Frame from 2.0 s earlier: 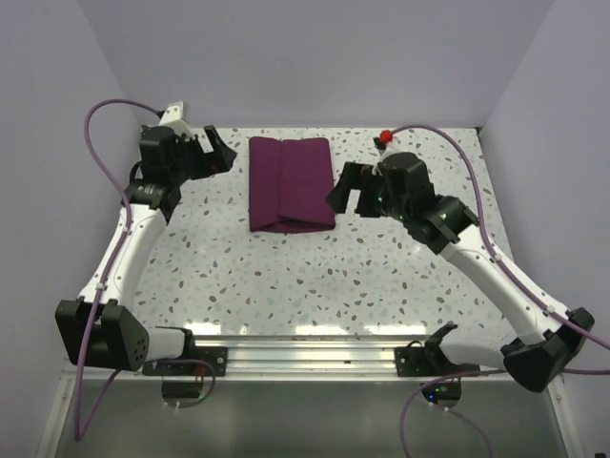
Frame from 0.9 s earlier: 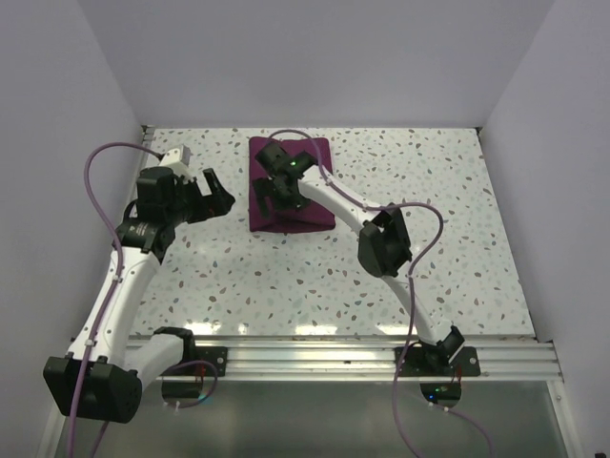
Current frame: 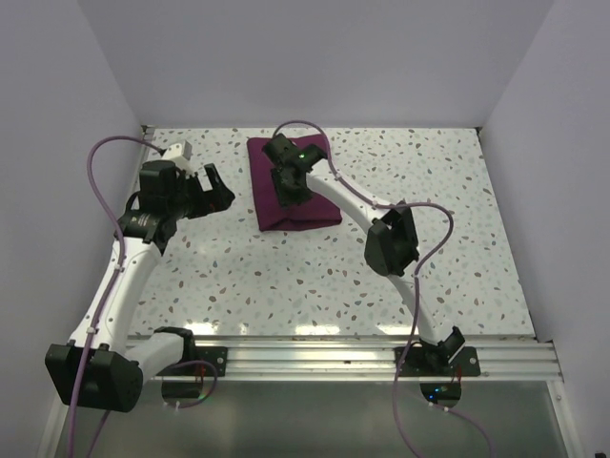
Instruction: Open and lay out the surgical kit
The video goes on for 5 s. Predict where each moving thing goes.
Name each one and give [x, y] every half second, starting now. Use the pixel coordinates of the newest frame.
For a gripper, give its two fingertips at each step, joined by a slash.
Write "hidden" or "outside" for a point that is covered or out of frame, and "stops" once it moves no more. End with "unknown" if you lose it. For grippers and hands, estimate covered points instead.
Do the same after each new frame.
robot's right gripper: [286, 207]/[298, 204] [285, 207]/[301, 203] [290, 216]/[296, 215] [290, 212]/[298, 210] [291, 207]/[301, 204] [283, 205]/[293, 203] [289, 211]/[293, 210] [289, 210]/[297, 208] [299, 201]/[307, 200] [296, 200]/[296, 200] [305, 196]/[305, 196]

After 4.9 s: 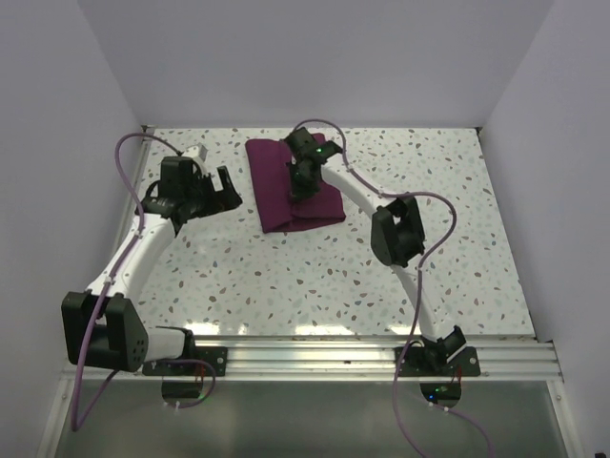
purple wrap cloth: [294, 183] [312, 180] [327, 185] [327, 185] [328, 184] [326, 184] [312, 187] [302, 188] [296, 189] stops
robot's left gripper: [212, 208]/[241, 201] [252, 187]/[281, 186] [292, 199]/[321, 205] [287, 206]/[308, 212] [294, 210]/[315, 219] [306, 205]/[306, 205] [221, 194]/[222, 194] [191, 217]/[223, 210] [196, 225]/[229, 217] stops
robot's right gripper: [297, 200]/[297, 200] [377, 186]/[377, 186] [403, 204]/[432, 209] [419, 188]/[450, 197] [419, 188]/[450, 197] [417, 188]/[447, 197] [396, 166]/[424, 178] [369, 141]/[393, 154] [368, 145]/[385, 154] [372, 151]/[380, 154] [381, 154]/[381, 154]

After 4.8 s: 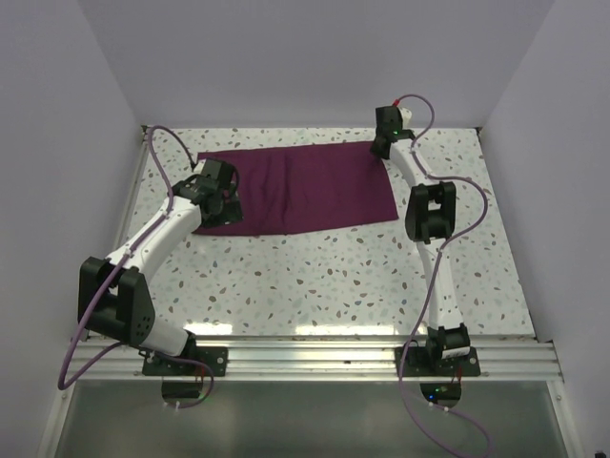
robot's left gripper: [197, 227]/[230, 220] [196, 225]/[229, 218] [201, 219]/[234, 210] [273, 191]/[304, 189] [260, 216]/[291, 214] [258, 219]/[289, 217] [257, 219]/[288, 218] [255, 220]/[287, 219] [252, 214]/[284, 213] [248, 216]/[280, 215] [247, 218]/[279, 216]
robot's right gripper: [380, 154]/[380, 154] [381, 148]/[381, 148] [373, 152]/[373, 152] [373, 136]/[400, 144] [362, 137]/[386, 145] [356, 145]/[376, 153] [363, 149]/[370, 152] [369, 154]/[369, 154] [375, 149]/[375, 149] [376, 153]/[377, 153] [372, 172]/[372, 172]

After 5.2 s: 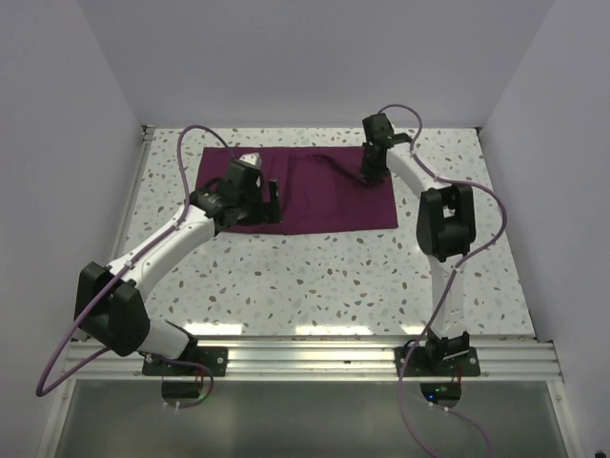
purple wrap cloth: [296, 190] [295, 193] [308, 208] stops
robot's left gripper: [246, 219]/[278, 216] [226, 173]/[258, 165] [211, 185]/[242, 173] [205, 209]/[234, 195] [192, 215]/[215, 200] [195, 203]/[215, 190] [191, 185]/[211, 172] [195, 187]/[214, 175] [199, 177]/[214, 167] [200, 173]/[216, 163] [205, 175]/[216, 166]
robot's right gripper: [368, 179]/[368, 179] [373, 213]/[373, 213] [409, 303]/[409, 303] [383, 283]/[419, 287] [368, 266]/[401, 270] [353, 274]/[384, 275] [348, 268]/[379, 269] stops

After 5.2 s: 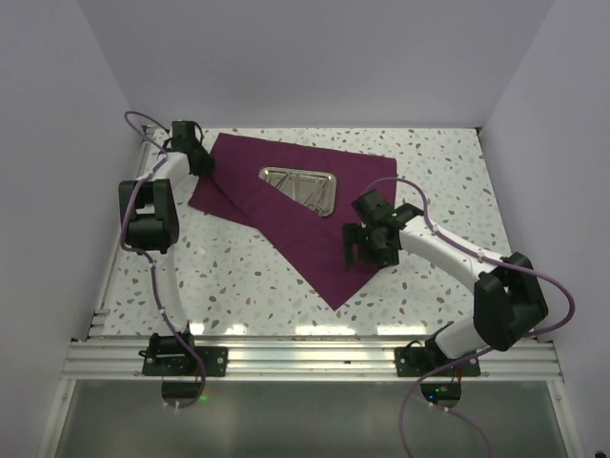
robot's left gripper: [209, 169]/[213, 166] [212, 154]/[213, 154] [210, 168]/[223, 161] [213, 176]/[220, 173] [214, 159]/[214, 159] [213, 166]/[214, 165] [210, 165]/[212, 164] [201, 166]/[206, 164] [205, 180]/[217, 176] [203, 186]/[214, 182] [200, 187]/[212, 182]
robot's right gripper: [348, 267]/[376, 267] [347, 267]/[376, 267] [344, 264]/[373, 264] [343, 263]/[372, 263] [315, 273]/[340, 269] [287, 291]/[308, 282] [301, 285]/[301, 285] [304, 300]/[304, 300] [341, 330]/[353, 323] [297, 311]/[324, 294] [308, 307]/[312, 305]

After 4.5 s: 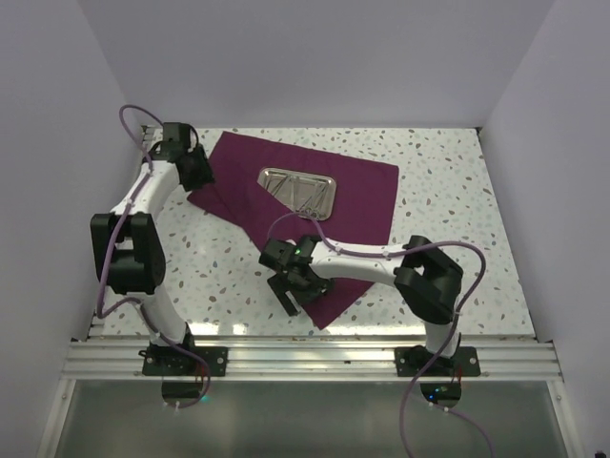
purple wrap cloth: [304, 213] [304, 213] [308, 222] [314, 241] [317, 251] [318, 253] [318, 253] [315, 254] [312, 256] stops
steel tray of surgical instruments: [296, 194] [297, 195] [298, 204] [306, 218] stops
robot's left gripper: [202, 186]/[214, 182] [200, 187]/[212, 182] [195, 177]/[206, 172] [205, 214]/[218, 208] [229, 265]/[239, 261] [229, 269]/[243, 263] [235, 266]/[236, 265] [232, 260]/[232, 260] [222, 316]/[257, 309] [233, 228]/[266, 221] [202, 174]/[229, 166]
robot's right gripper: [297, 312]/[323, 294] [311, 306]/[312, 305] [341, 315]/[341, 315] [392, 338]/[392, 338] [362, 335]/[393, 315] [358, 331]/[388, 310] [358, 331]/[388, 310] [352, 326]/[381, 304] [345, 263]/[378, 255] [355, 210]/[385, 213] [373, 197]/[401, 205]

